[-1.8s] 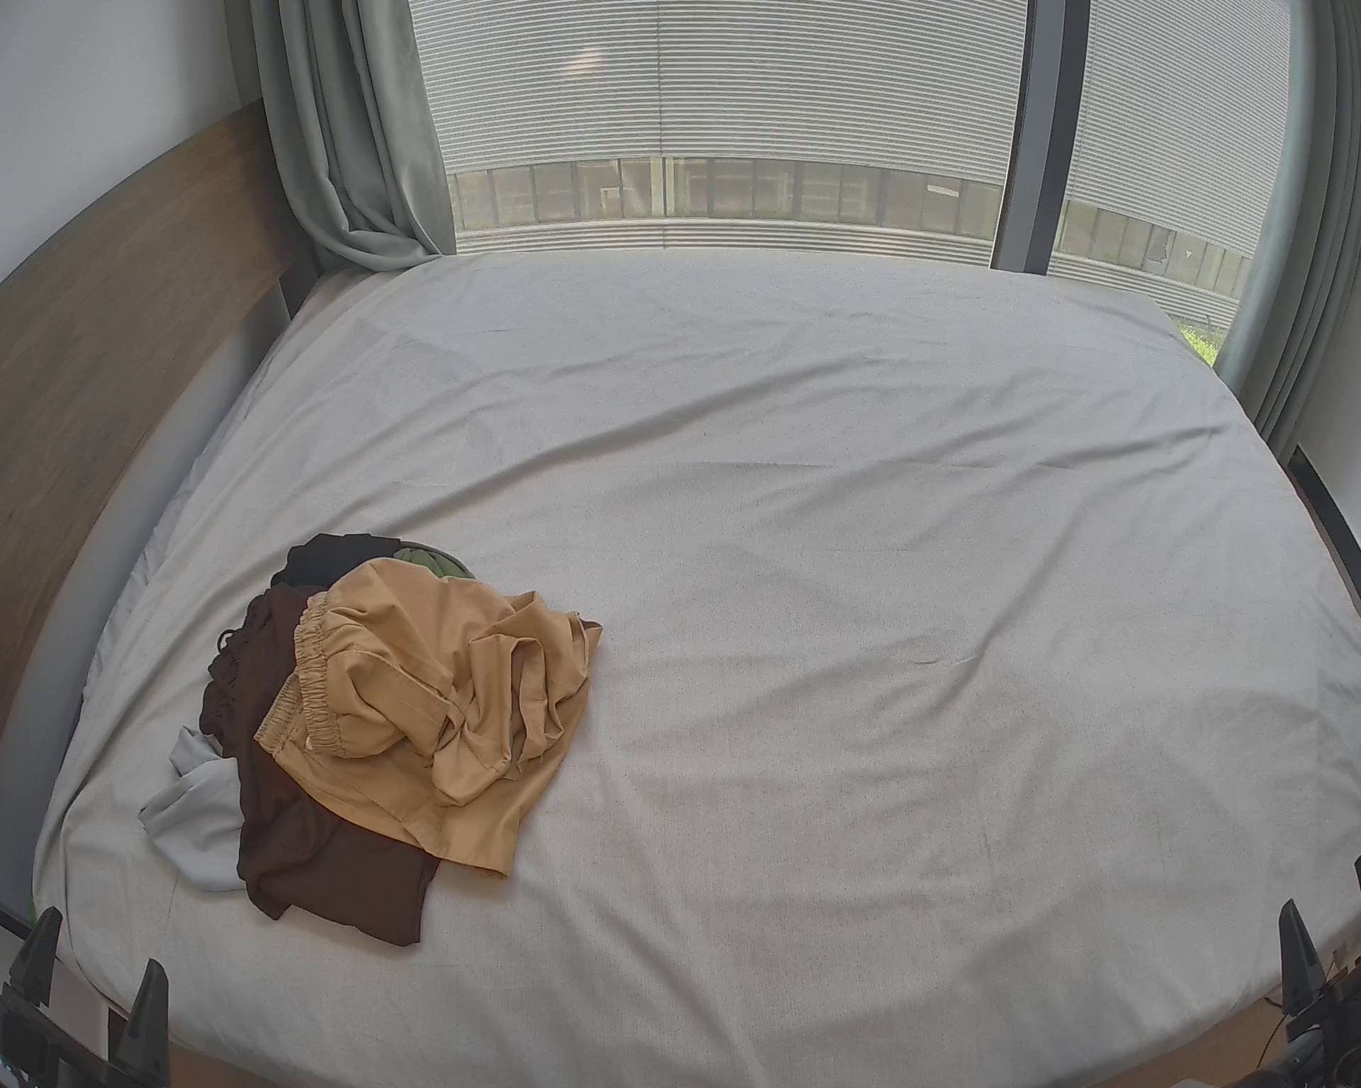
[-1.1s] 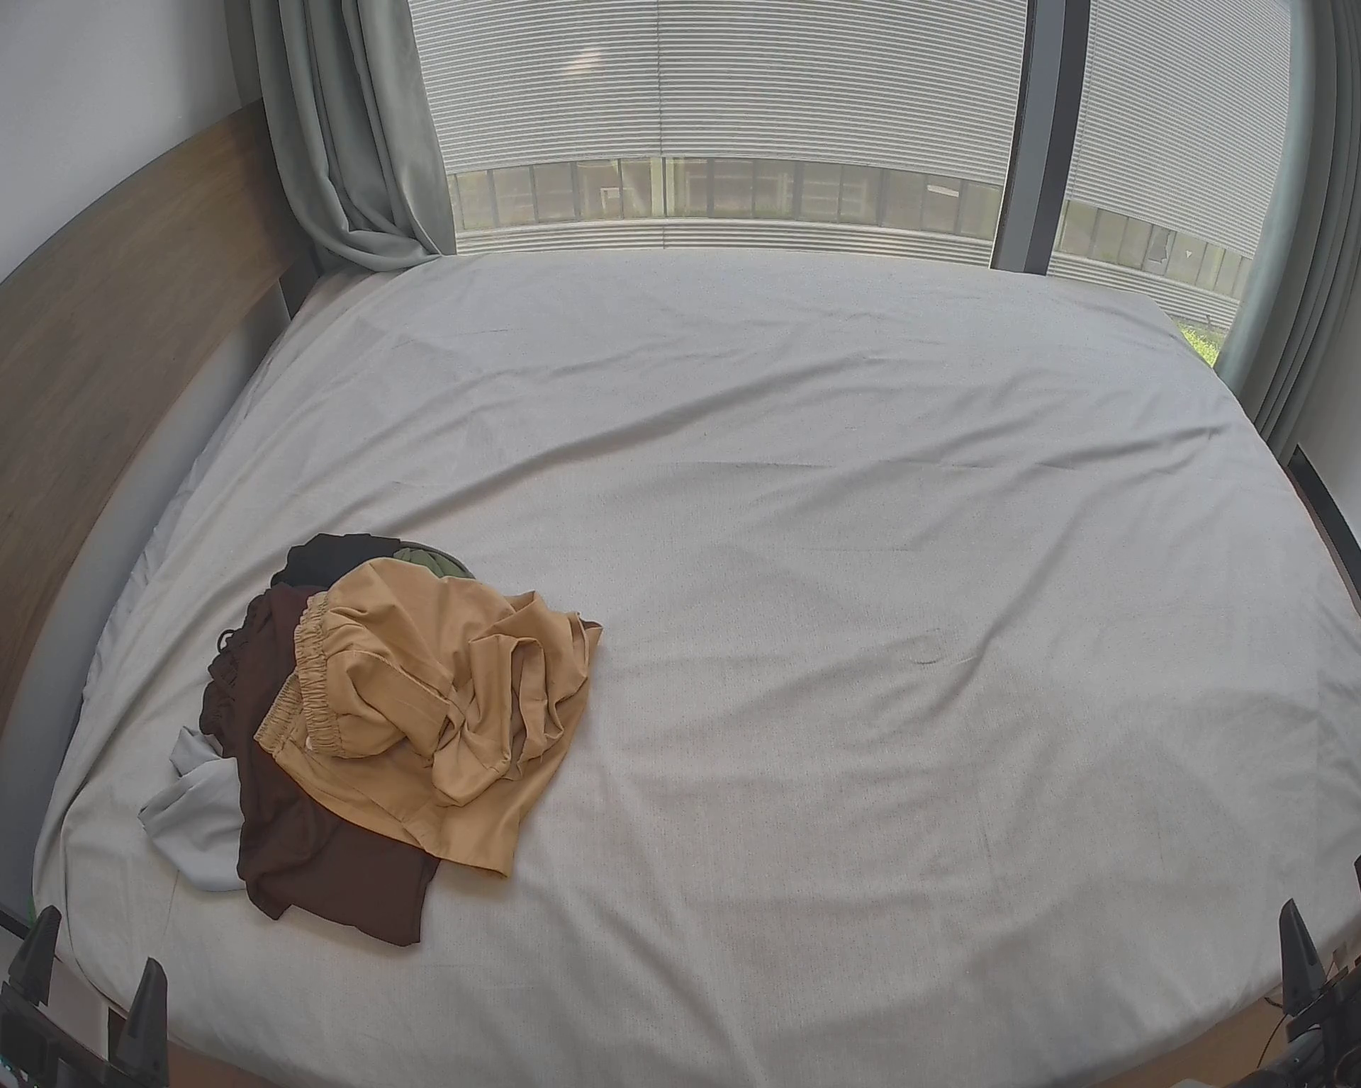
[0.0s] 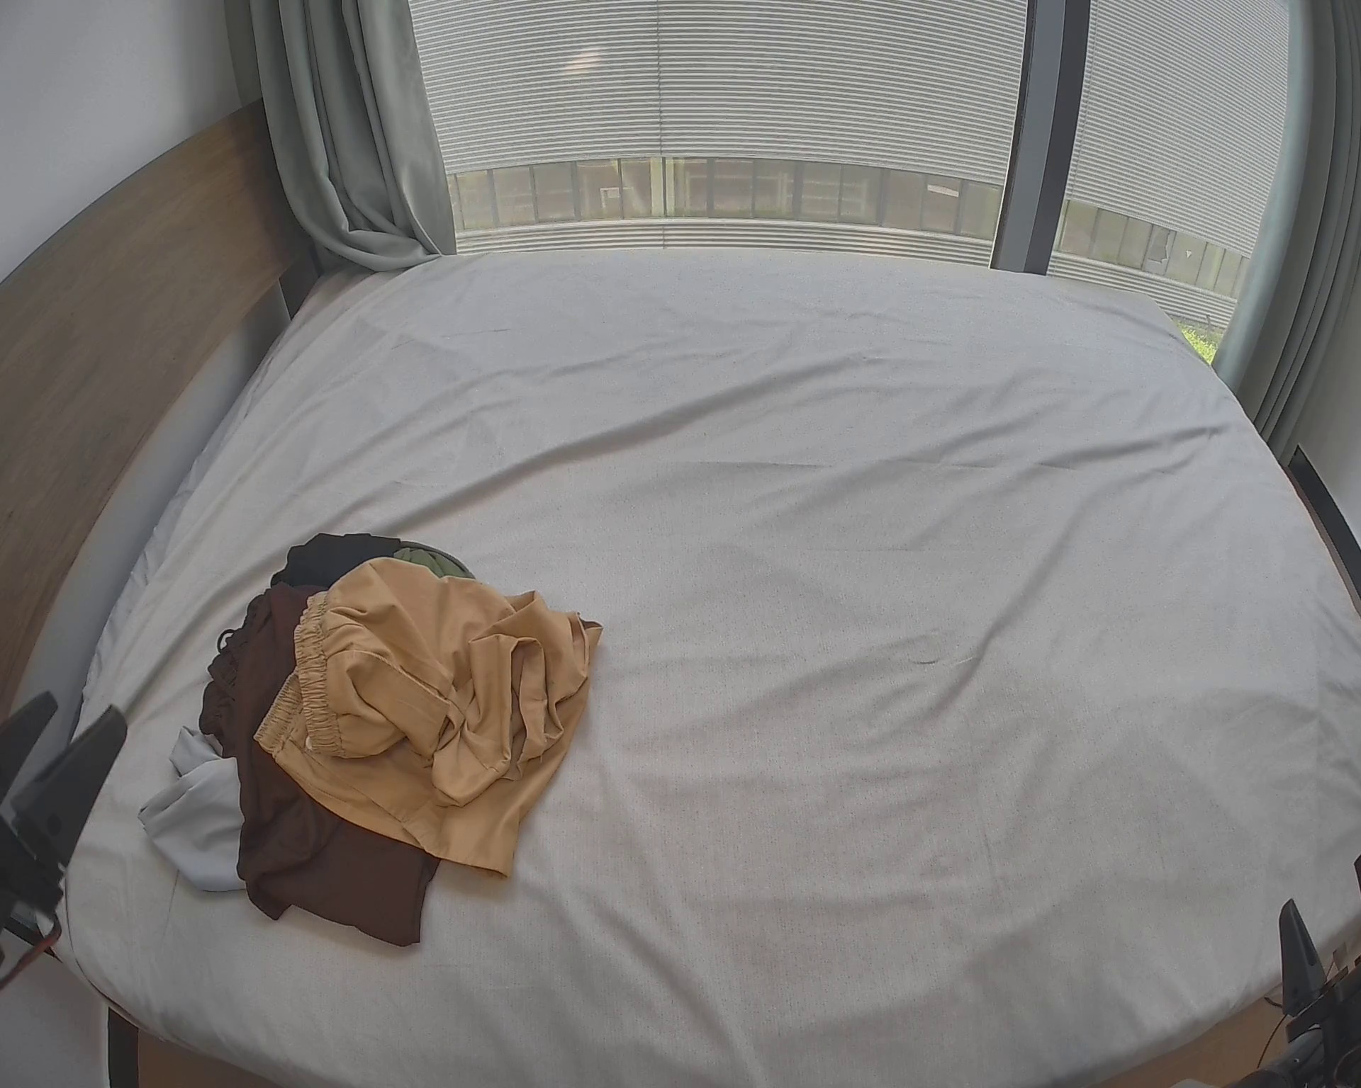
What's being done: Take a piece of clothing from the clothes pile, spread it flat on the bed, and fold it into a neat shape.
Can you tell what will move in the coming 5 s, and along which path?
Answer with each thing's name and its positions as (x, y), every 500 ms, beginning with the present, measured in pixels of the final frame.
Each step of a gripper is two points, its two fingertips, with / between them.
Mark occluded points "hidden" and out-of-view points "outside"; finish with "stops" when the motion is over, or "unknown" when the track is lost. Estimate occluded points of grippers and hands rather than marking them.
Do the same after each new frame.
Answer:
robot's left gripper: (51, 698)/(114, 718) (160, 578)/(244, 558) (203, 604)/(281, 574) (231, 640)/(299, 604) (257, 663)/(321, 629) (288, 681)/(345, 642) (304, 666)/(356, 621) (316, 652)/(358, 615) (354, 619)/(357, 616) (363, 573)/(366, 570) (394, 539)/(396, 535)

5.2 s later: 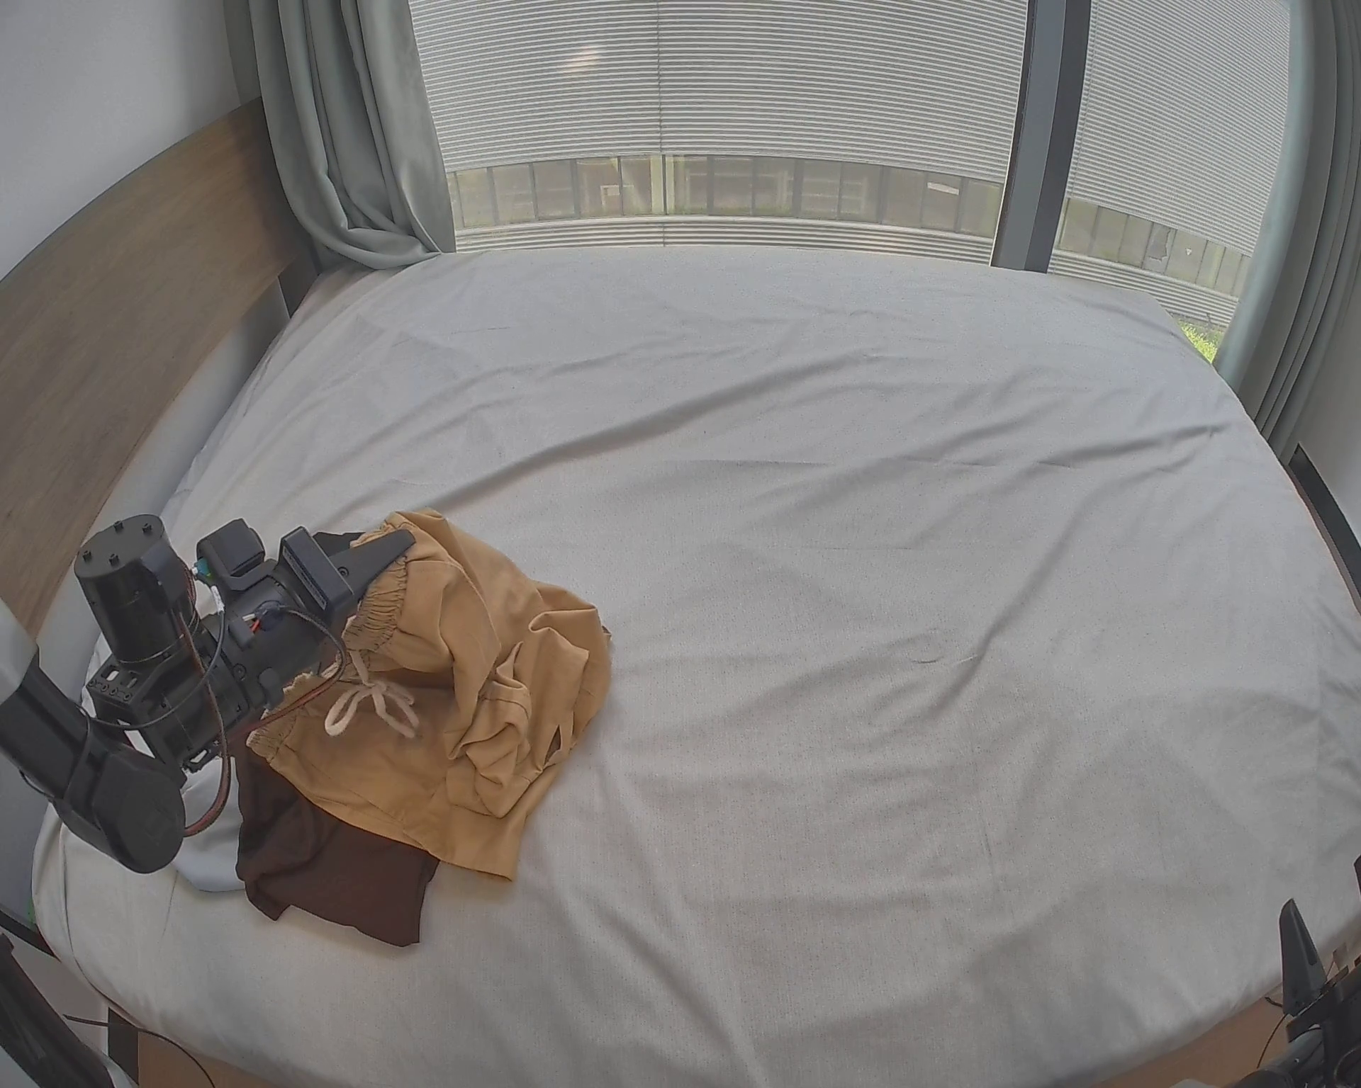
tan drawstring shorts: (442, 693) (453, 693) (474, 699) (533, 699) (588, 694) (680, 701) (717, 673) (781, 652) (847, 615) (870, 578) (756, 645)
robot's left gripper: (405, 540)/(407, 536) (441, 534)/(444, 530) (494, 536)/(496, 532) (559, 518)/(562, 514) (630, 485)/(632, 479) (699, 430)/(700, 422) (748, 364)/(749, 355) (817, 317)/(819, 307) (904, 212)/(904, 200) (834, 133)/(831, 121) (686, 367)/(685, 358)

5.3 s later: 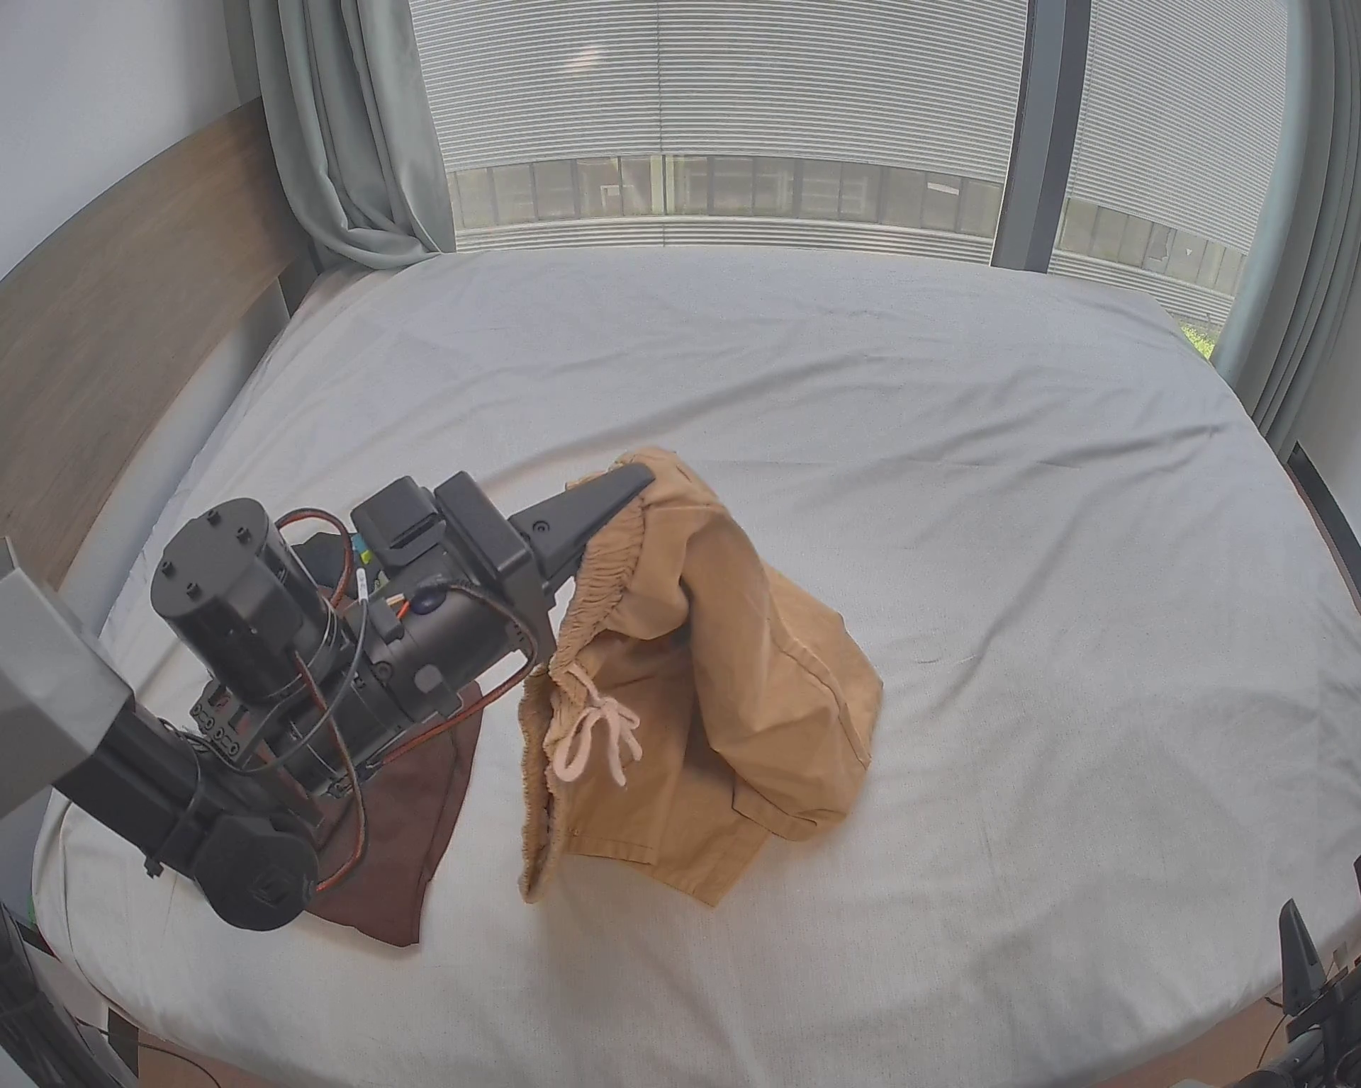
tan drawstring shorts: (687, 684) (675, 698) (664, 712) (655, 719) (649, 715) (645, 713) stops
robot's left gripper: (642, 477)/(642, 470) (605, 565)/(608, 561) (580, 608)/(584, 606) (572, 599)/(576, 597) (561, 585)/(565, 583) (551, 580)/(555, 578) (543, 572)/(546, 570) (528, 562)/(532, 560) (527, 571)/(531, 569) (531, 585)/(535, 582) (530, 583)/(534, 581)
robot's right gripper: (1293, 897)/(1360, 855) (1293, 897)/(1360, 855) (1293, 896)/outside (1313, 879)/outside outside (1280, 472)/(1320, 477) (1078, 498)/(1136, 530) (960, 573)/(1027, 597) (900, 649)/(969, 668) (878, 697)/(945, 714) (851, 726)/(918, 741)

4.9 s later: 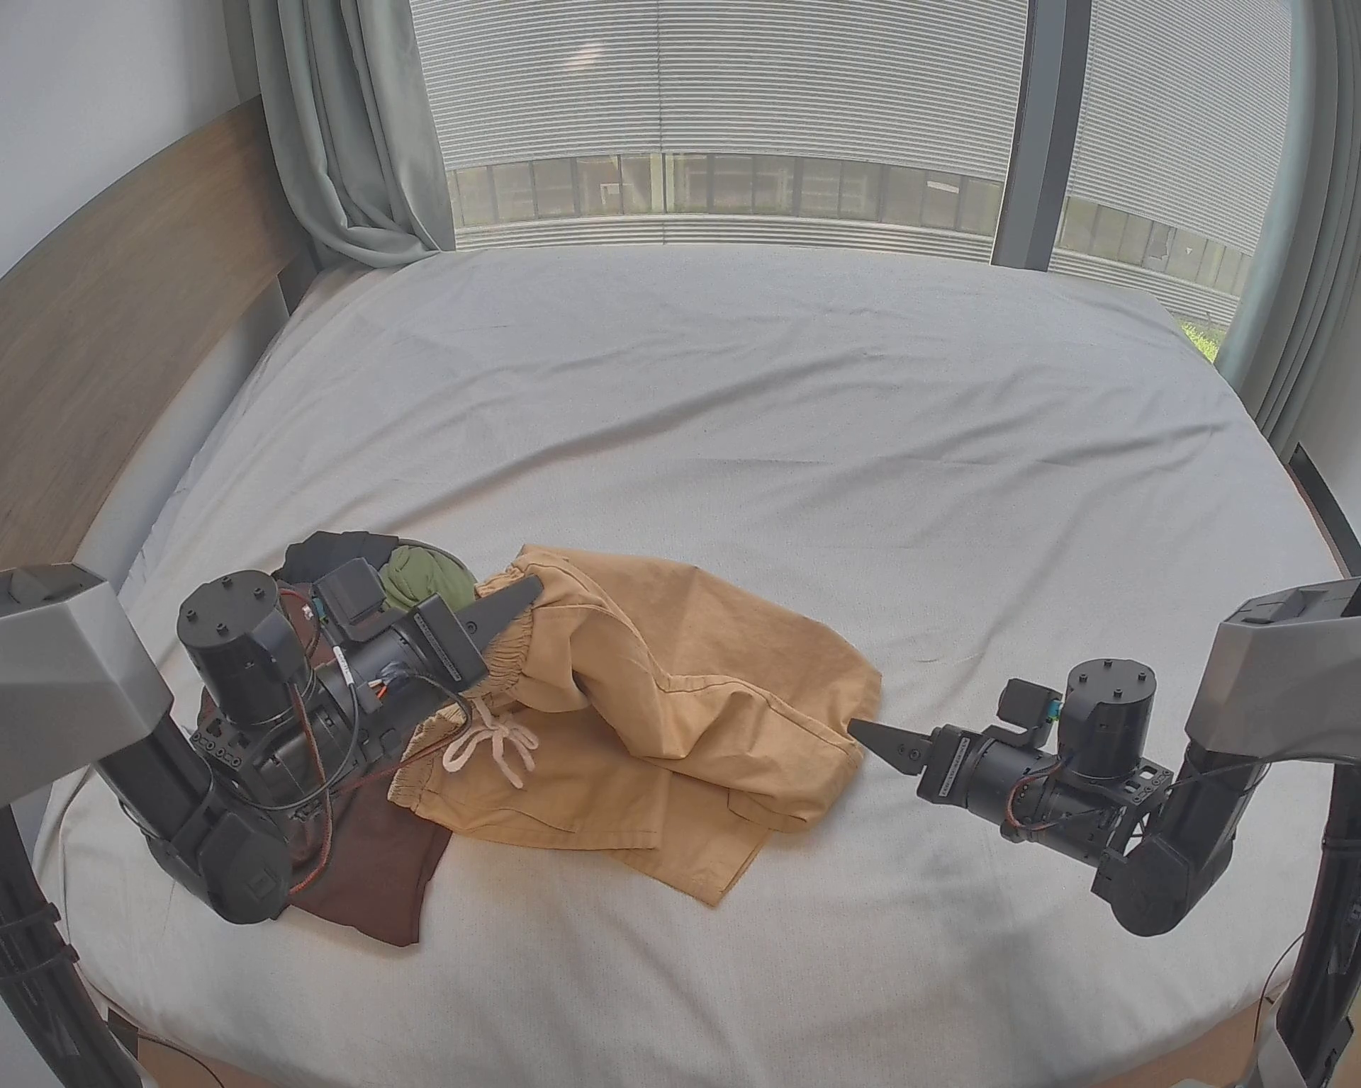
robot's right gripper: (856, 719)/(923, 735) (832, 747)/(897, 765) (816, 765)/(880, 782) (801, 752)/(863, 771) (792, 762)/(853, 780) (786, 756)/(844, 777) (787, 746)/(843, 769) (793, 725)/(849, 751) (798, 711)/(852, 736) (785, 705)/(837, 729) (773, 700)/(825, 723)

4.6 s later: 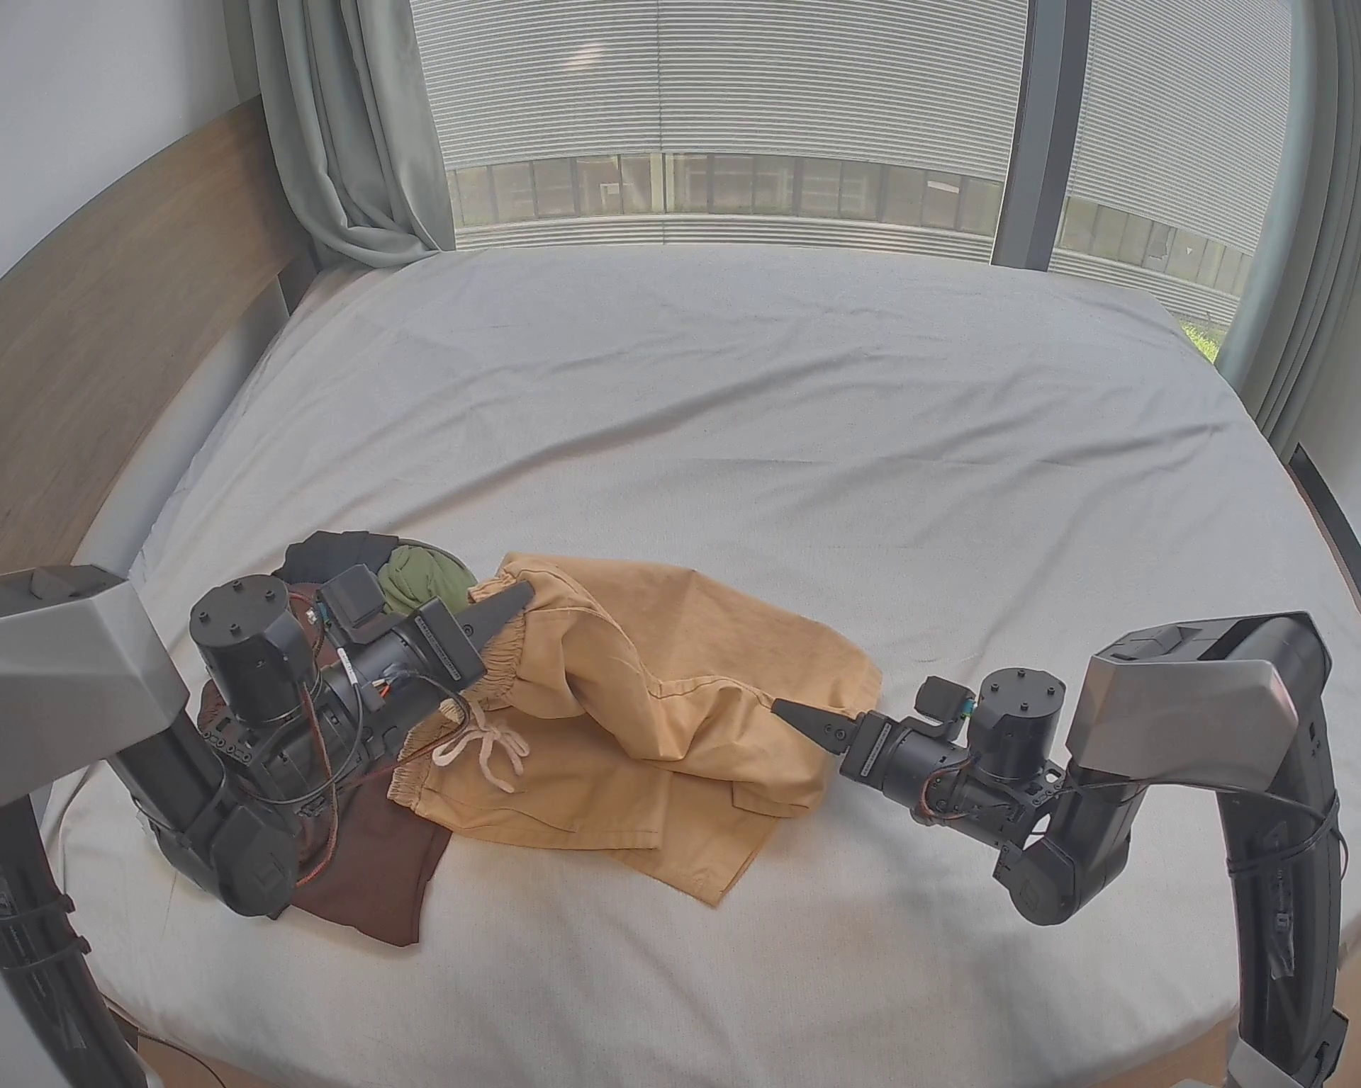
tan drawstring shorts: (634, 714) (634, 714) (639, 712) (653, 707) (666, 702) (681, 696) (709, 683) (749, 658) (753, 649) (747, 645) (736, 641)
robot's left gripper: (523, 590)/(527, 587) (518, 587)/(521, 584) (516, 582)/(520, 580) (511, 570)/(514, 567) (503, 554)/(506, 551) (501, 544)/(504, 542) (497, 546)/(500, 543) (490, 533)/(492, 530) (475, 526)/(477, 523) (466, 522)/(469, 519) (470, 504)/(473, 501)
robot's right gripper: (780, 701)/(833, 725) (774, 701)/(826, 723) (819, 708)/(822, 709) (872, 657)/(874, 658) (947, 614)/(948, 616) (986, 582)/(987, 583) (1039, 525)/(1040, 527) (1098, 468)/(1099, 470) (1123, 454)/(1124, 456) (1107, 476)/(1108, 477) (1048, 489)/(1050, 490)

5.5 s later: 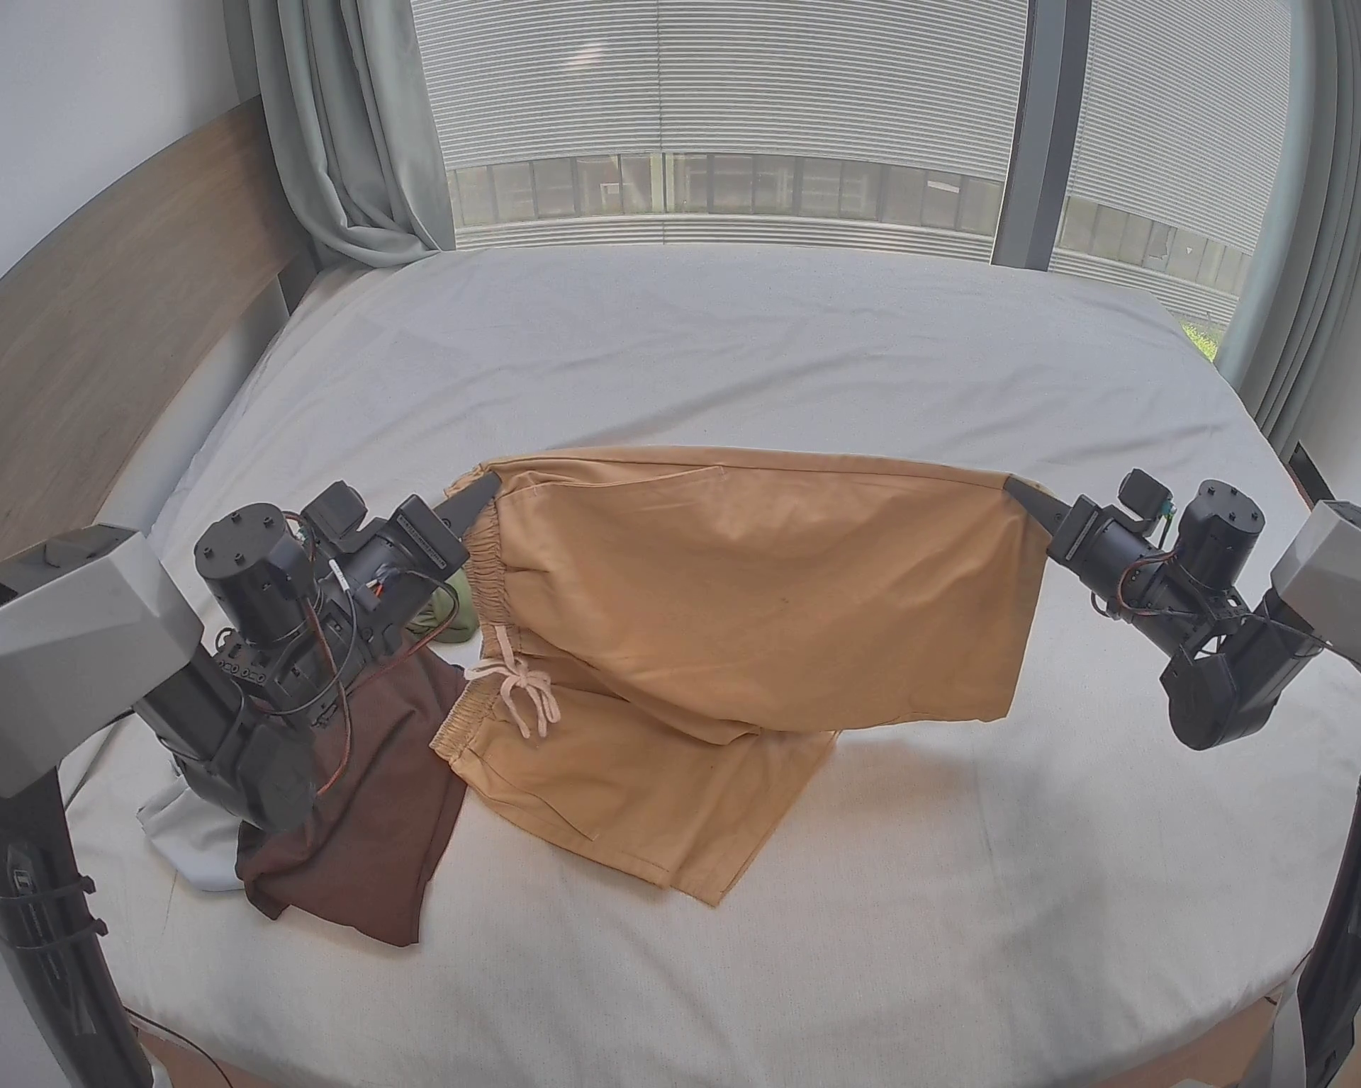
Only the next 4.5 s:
tan drawstring shorts: (723, 637) (712, 635) (710, 642) (709, 663) (708, 676) stops
robot's left gripper: (486, 480)/(489, 478) (478, 483)/(480, 480) (484, 490)/(487, 487) (465, 510)/(507, 465) (448, 571)/(496, 526) (437, 605)/(497, 576) stops
robot's right gripper: (1013, 480)/(1015, 482) (990, 468)/(992, 469) (975, 473)/(976, 474) (960, 460)/(1002, 481) (930, 565)/(979, 583) (854, 687)/(910, 692) (814, 741)/(871, 743) (781, 751)/(841, 754) (762, 740)/(821, 747) (795, 740)/(798, 740)

